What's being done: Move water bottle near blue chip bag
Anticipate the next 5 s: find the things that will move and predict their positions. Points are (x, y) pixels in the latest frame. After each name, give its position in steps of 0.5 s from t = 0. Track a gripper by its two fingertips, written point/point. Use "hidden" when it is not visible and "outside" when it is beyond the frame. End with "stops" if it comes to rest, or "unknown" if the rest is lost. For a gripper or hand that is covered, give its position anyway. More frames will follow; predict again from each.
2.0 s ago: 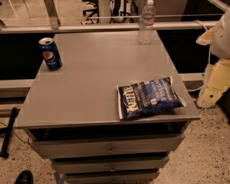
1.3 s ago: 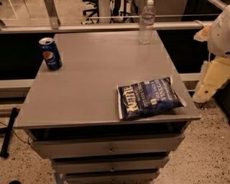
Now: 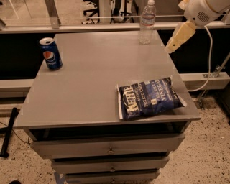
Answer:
clear plastic water bottle: (147, 23) (147, 23) (147, 23) (147, 23) (147, 23) (147, 23) (147, 23) (147, 23) (146, 24) (148, 19) (149, 14)
robot gripper with yellow fingers: (168, 51)/(167, 47) (159, 53)/(160, 48) (153, 48)/(155, 42) (148, 40)/(151, 33) (143, 32)/(147, 24) (139, 31)/(144, 22) (135, 31)/(142, 19) (136, 27)/(141, 19) (139, 25)/(141, 19) (141, 21)/(143, 16) (143, 17)/(145, 12)

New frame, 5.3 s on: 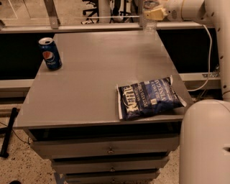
clear plastic water bottle: (151, 11) (150, 13) (149, 15) (146, 19) (144, 24) (144, 30) (144, 39) (143, 47) (141, 55) (141, 61) (141, 62)
robot gripper with yellow fingers: (144, 15)/(146, 10) (144, 19)/(145, 13) (143, 20)/(144, 14) (140, 24)/(141, 17) (138, 28)/(140, 22) (138, 33)/(140, 27) (137, 43)/(139, 35) (136, 50)/(138, 42) (136, 58)/(137, 49) (135, 64)/(137, 55) (136, 65)/(138, 56)

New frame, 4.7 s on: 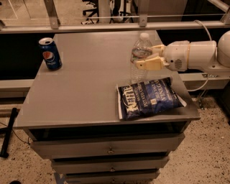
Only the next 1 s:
robot gripper with yellow fingers: (136, 65)/(138, 56) (136, 66)/(139, 55) (135, 68)/(140, 51)

